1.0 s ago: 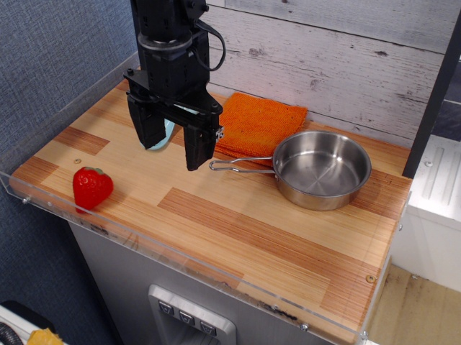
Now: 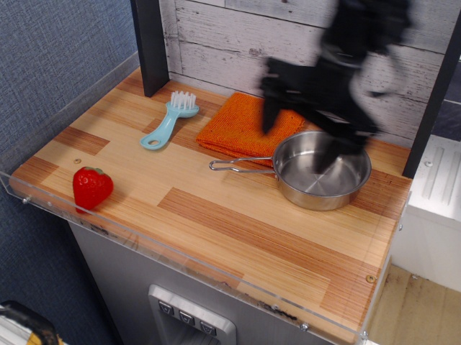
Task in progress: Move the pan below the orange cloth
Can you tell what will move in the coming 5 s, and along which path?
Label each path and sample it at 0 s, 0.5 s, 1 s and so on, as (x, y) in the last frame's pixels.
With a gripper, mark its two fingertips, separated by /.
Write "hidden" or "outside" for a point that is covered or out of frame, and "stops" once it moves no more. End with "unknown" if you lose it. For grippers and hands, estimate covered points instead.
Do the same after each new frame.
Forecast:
silver pan with wire handle: (316, 170) (316, 170) (316, 170) (316, 170) (318, 170) (321, 168) (311, 157) (281, 168) (233, 194) (224, 193) (233, 202)
black robot gripper: (266, 133)/(319, 172) (349, 164)/(406, 196) (328, 188)/(385, 218) (311, 185)/(365, 210) (338, 195)/(374, 214) (357, 191)/(372, 201) (351, 178)/(366, 187) (325, 192)/(339, 201) (271, 215)/(283, 224) (260, 217)/(272, 225) (266, 221)/(287, 234)

